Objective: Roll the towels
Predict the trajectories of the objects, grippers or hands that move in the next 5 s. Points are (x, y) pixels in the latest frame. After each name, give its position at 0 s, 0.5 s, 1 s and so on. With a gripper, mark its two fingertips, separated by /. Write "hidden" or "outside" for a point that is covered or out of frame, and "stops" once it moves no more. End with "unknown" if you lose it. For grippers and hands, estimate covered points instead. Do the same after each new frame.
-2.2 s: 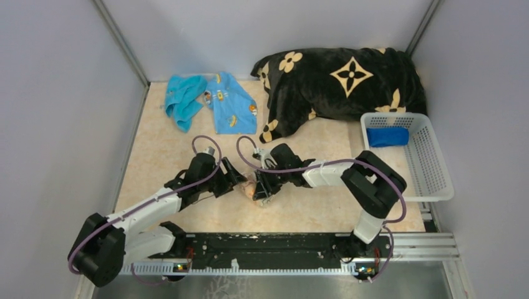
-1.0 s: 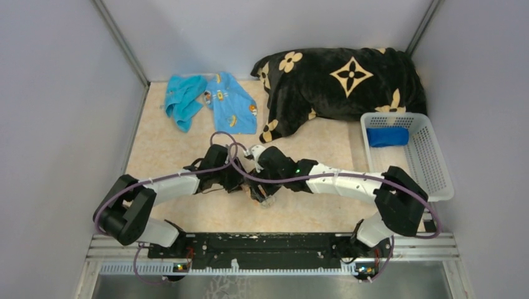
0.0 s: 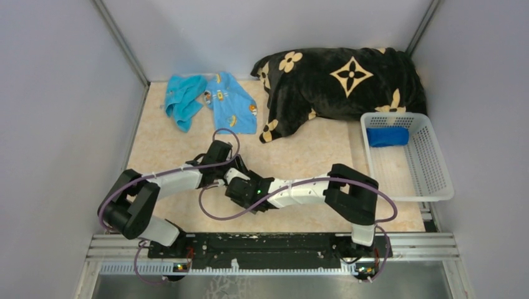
orange patterned rolled towel: hidden hidden (257, 192) (257, 192) (257, 192) (257, 192) (257, 192) (262, 190) (316, 160) (373, 159) (388, 159)
robot's left gripper: (246, 186)/(255, 181) (245, 184)/(255, 179) (246, 184)/(255, 179) (246, 184)/(255, 179) (245, 184)/(254, 179) (246, 184)/(255, 179) (247, 182)/(256, 177) (228, 165)/(242, 157) (202, 141)/(218, 135) (190, 139)/(209, 135) (189, 140)/(208, 137)
robot's right gripper: (255, 201)/(264, 186) (254, 204)/(266, 190) (255, 200)/(269, 188) (254, 194)/(268, 183) (247, 190)/(262, 179) (252, 197)/(266, 186) (255, 194)/(262, 187) (265, 198)/(270, 194) (309, 160)/(315, 160) (383, 152)/(388, 157) (383, 163)/(387, 168)

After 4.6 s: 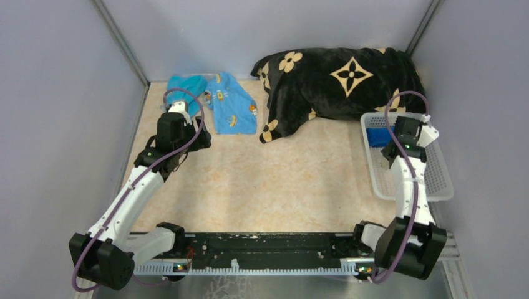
plain turquoise towel: (184, 99) (184, 99) (184, 99) (184, 99) (184, 99) (184, 99) (184, 99) (188, 108) (201, 139) (235, 163) (245, 165)
robot's left gripper: (190, 139)/(209, 135) (188, 141)/(207, 138) (186, 141)/(205, 138) (185, 141)/(205, 137) (185, 141)/(204, 137) (181, 142)/(198, 135) (169, 130)/(181, 118) (185, 127)/(185, 127) (220, 167)/(220, 167) (287, 165)/(293, 161) (239, 166)/(249, 161)
robot's right gripper: (391, 155)/(395, 160) (382, 162)/(385, 168) (381, 151)/(383, 157) (378, 141)/(382, 152) (376, 140)/(383, 157) (380, 133)/(392, 153) (359, 126)/(377, 138) (345, 126)/(365, 134) (303, 142)/(323, 141) (305, 145)/(327, 144) (294, 159)/(313, 155)

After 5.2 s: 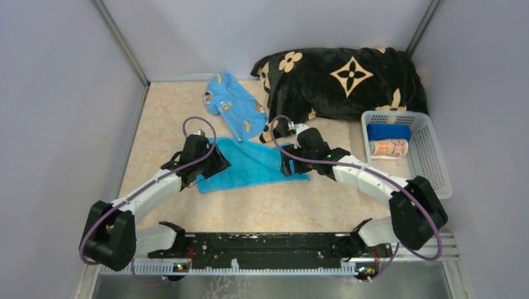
plain turquoise towel: (248, 165) (258, 165) (267, 166) (277, 166) (277, 166) (274, 164) (268, 160) (267, 156) (271, 153) (274, 152) (285, 140)
robot's left gripper: (220, 170)/(230, 164) (223, 174)/(233, 170) (241, 175)/(251, 171) (227, 177)/(239, 172) (218, 193)/(231, 187) (216, 194)/(228, 188) (219, 201)/(230, 198) (223, 189)/(234, 184) (219, 181)/(228, 178) (226, 183)/(233, 181) (223, 158)/(223, 158)
robot's right gripper: (282, 169)/(299, 164) (278, 156)/(294, 156) (316, 144)/(332, 150) (315, 158)/(333, 161) (326, 187)/(337, 189) (332, 188)/(332, 188) (326, 144)/(326, 144) (329, 138)/(330, 138) (338, 133)/(339, 133) (342, 129)/(342, 130) (345, 120)/(345, 120)

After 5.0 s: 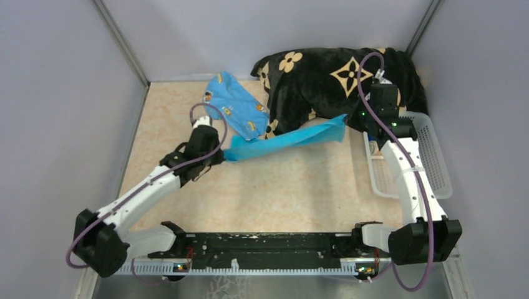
plain turquoise towel: (286, 140) (274, 136) (279, 179) (280, 172) (280, 168) (281, 171) (283, 173) stops
robot's left gripper: (222, 153)/(222, 153) (193, 133)/(193, 133) (213, 160)/(213, 160) (222, 143)/(222, 143) (220, 145)/(220, 145) (221, 163)/(221, 163) (225, 182)/(225, 182) (219, 190)/(222, 191) (213, 182)/(228, 182) (214, 178)/(228, 175) (210, 177)/(222, 172)
robot's right gripper: (346, 119)/(346, 119) (356, 122)/(357, 122) (345, 153)/(346, 154) (339, 137)/(340, 137) (342, 140)/(342, 141) (348, 148)/(348, 148) (351, 168)/(352, 168) (351, 175)/(354, 176) (343, 164)/(354, 168) (329, 156)/(341, 160) (326, 153)/(338, 156)

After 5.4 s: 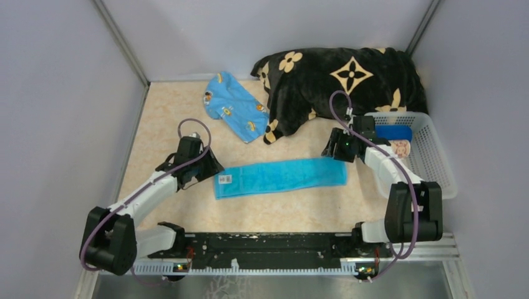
robot's left gripper: (213, 173)/(223, 168) (213, 170)/(217, 167) (205, 170)/(217, 164) (226, 168)/(234, 165) (218, 170)/(228, 166) (214, 167)/(229, 161) (221, 176)/(234, 171) (219, 174)/(231, 168) (217, 169)/(231, 163) (206, 158)/(222, 153) (205, 159)/(221, 154)
robot's right gripper: (323, 154)/(334, 157) (327, 156)/(338, 160) (320, 154)/(332, 157) (317, 158)/(329, 161) (321, 167)/(333, 169) (331, 162)/(342, 163) (329, 170)/(338, 173) (335, 173)/(346, 177) (334, 172)/(343, 174) (333, 174)/(336, 174) (348, 166)/(349, 166)

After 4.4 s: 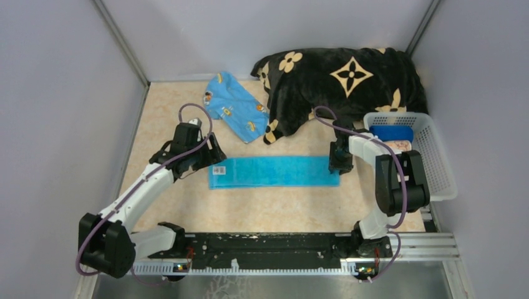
robot's left gripper: (209, 162)/(225, 156) (204, 158)/(221, 153) (210, 166)/(226, 161) (222, 173)/(234, 168) (232, 178)/(239, 174) (240, 178)/(243, 176) (242, 178)/(244, 177) (238, 179)/(242, 177) (226, 178)/(235, 174) (248, 169)/(254, 166) (238, 173)/(245, 169)
robot's right gripper: (332, 173)/(339, 174) (339, 172)/(340, 172) (344, 142)/(345, 142) (281, 153)/(282, 153) (259, 162)/(259, 162) (251, 169)/(252, 169) (246, 172)/(247, 172) (242, 176)/(250, 173) (276, 156)/(286, 155) (282, 162)/(289, 163) (283, 175)/(290, 177)

